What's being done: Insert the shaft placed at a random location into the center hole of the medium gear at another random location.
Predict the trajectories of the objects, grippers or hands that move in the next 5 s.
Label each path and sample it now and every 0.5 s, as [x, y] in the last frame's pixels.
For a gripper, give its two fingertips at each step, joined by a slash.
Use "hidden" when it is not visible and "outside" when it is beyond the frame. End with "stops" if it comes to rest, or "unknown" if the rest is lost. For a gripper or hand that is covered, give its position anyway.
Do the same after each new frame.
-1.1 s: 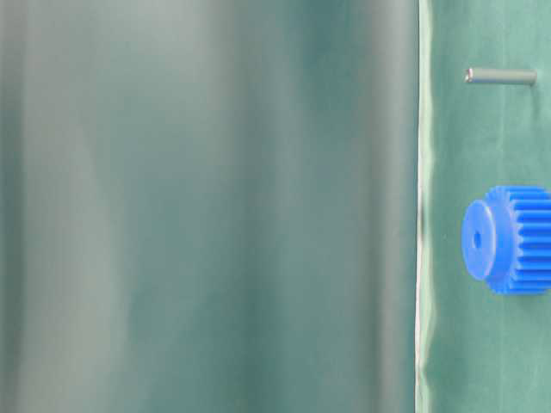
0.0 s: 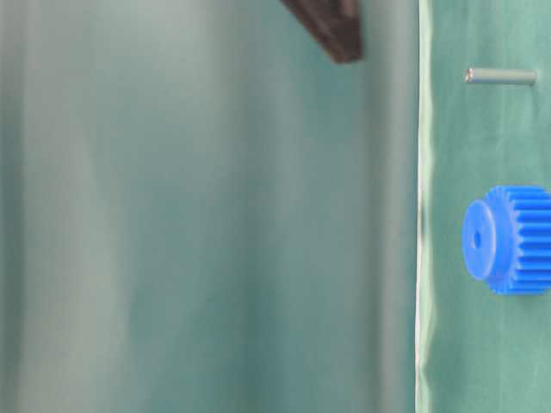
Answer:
silver metal shaft: [501, 77] [501, 77] [501, 77] [471, 78] [437, 80] [388, 77] [386, 140] [386, 201] [391, 237] [410, 241] [441, 243]
black robot gripper: [355, 58]/[341, 60] [417, 73]/[398, 72] [480, 88]/[456, 83] [445, 89]/[432, 85] [407, 89]/[402, 87] [359, 89]/[354, 87] [356, 152]/[352, 150] [357, 213]/[353, 210] [362, 249]/[357, 246] [380, 254]/[376, 251] [411, 256]/[406, 254]

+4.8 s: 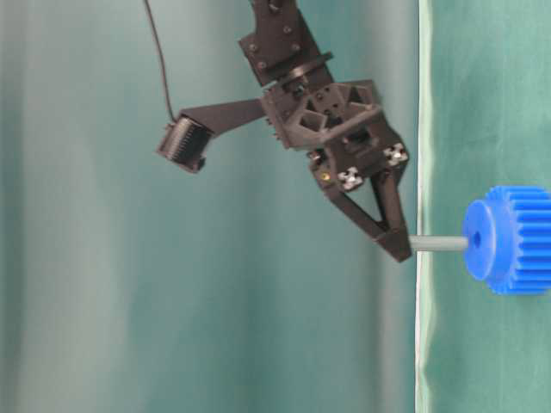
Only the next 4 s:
silver metal shaft: [434, 244] [453, 242] [477, 240] [499, 239] stops
black robot gripper: [405, 256]/[399, 254] [423, 256]/[418, 253] [448, 255]/[443, 253] [464, 256]/[459, 253] [432, 262]/[425, 257] [401, 268]/[391, 260] [377, 239]/[367, 232] [357, 190]/[350, 185] [343, 153]/[337, 150]

